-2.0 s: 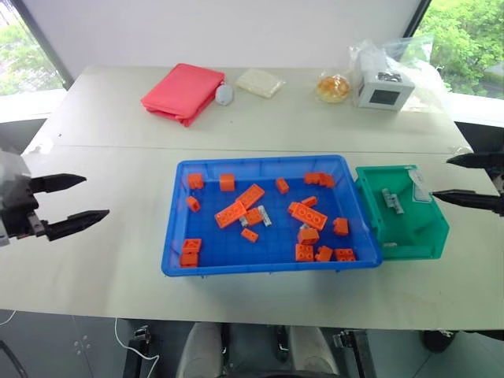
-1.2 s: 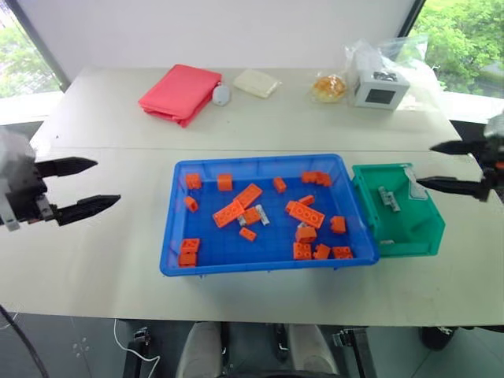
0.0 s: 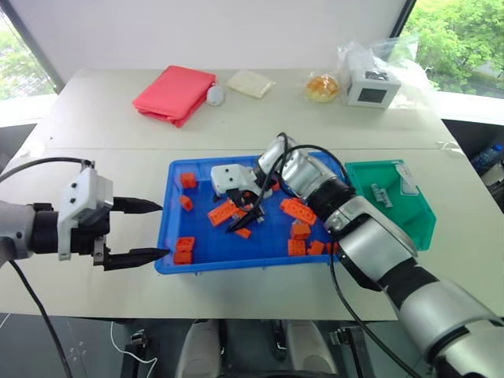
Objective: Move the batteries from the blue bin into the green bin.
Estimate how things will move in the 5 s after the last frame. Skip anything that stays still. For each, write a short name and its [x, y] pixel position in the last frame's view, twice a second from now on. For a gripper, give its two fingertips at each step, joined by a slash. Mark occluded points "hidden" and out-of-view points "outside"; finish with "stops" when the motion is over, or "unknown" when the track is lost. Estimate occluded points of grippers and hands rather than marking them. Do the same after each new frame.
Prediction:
grey battery: [235, 217] [238, 219] [235, 219] [232, 217] [232, 217] [233, 219] [327, 154] [374, 187] [382, 235] hidden hidden
long orange brick: [223, 212] [220, 215] [198, 227] [194, 230] [193, 230] [193, 230] [202, 228] stops
small orange brick: [243, 232] [244, 234] [242, 234] [244, 233] [252, 227] [254, 225] [261, 224] [255, 224] [259, 224] [254, 227] [254, 227]
left gripper: [163, 208]/[170, 251] [163, 198]/[172, 242] [168, 196]/[177, 238] [168, 189]/[177, 232] [168, 186]/[177, 227] [172, 185]/[180, 226] [193, 185]/[202, 224] [205, 180]/[212, 220] [198, 180]/[206, 221] [191, 184]/[201, 224] [193, 180]/[202, 221]
right gripper: [213, 200]/[226, 232] [216, 207]/[221, 224] [193, 203]/[202, 232] [209, 204]/[223, 234] [222, 203]/[235, 233] [228, 209]/[236, 231] [332, 143]/[320, 165] [380, 158]/[359, 187] [278, 180]/[269, 212] [272, 189]/[263, 218] [266, 181]/[256, 212]

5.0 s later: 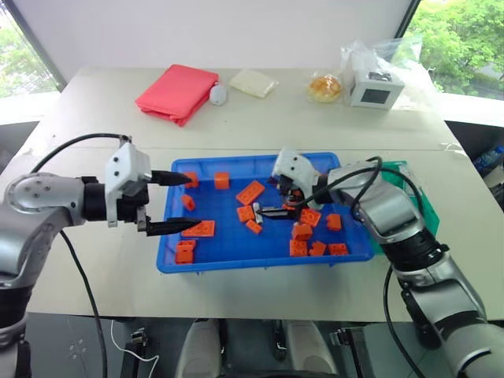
grey battery: [257, 213] [259, 209] [261, 204] [293, 187] [364, 219] [395, 231] [397, 232] [399, 233] hidden [396, 231] [395, 231]
grey battery: [300, 221] hidden hidden [301, 221] [299, 221] [297, 220] [296, 218] [295, 216] [294, 214] [293, 213] [298, 218]
long orange brick: [303, 213] [304, 214] [304, 215] [306, 215] [304, 214] [292, 213] [265, 210] [238, 207] [223, 207] stops
square orange brick: [246, 213] [241, 217] [236, 221] [233, 223] stops
left gripper: [193, 180]/[202, 221] [197, 181]/[206, 221] [199, 180]/[208, 220] [205, 182]/[214, 221] [219, 178]/[224, 217] [224, 176]/[228, 216] [221, 176]/[227, 215] [219, 175]/[226, 215] [217, 175]/[225, 214] [214, 175]/[222, 214] [211, 172]/[220, 212]
right gripper: [266, 181]/[256, 212] [267, 191]/[259, 214] [271, 198]/[266, 211] [302, 178]/[296, 188] [365, 158]/[350, 179] [340, 151]/[325, 176] [290, 170]/[280, 193] [240, 188]/[234, 209] [261, 183]/[256, 213] [289, 206]/[296, 222] [291, 212]/[296, 225]

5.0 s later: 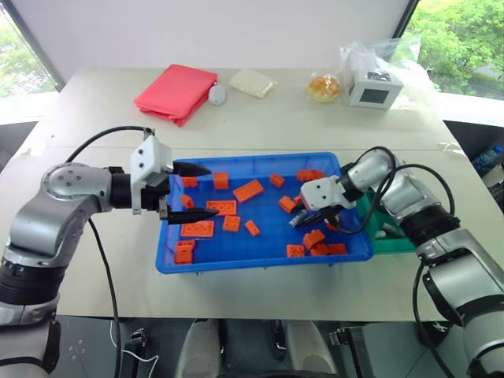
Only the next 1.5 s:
grey battery: [298, 218] [290, 205] [366, 183] [380, 213]
right gripper: [291, 212]/[296, 225] [290, 200]/[288, 209] [370, 163]/[361, 178] [385, 170]/[371, 194]

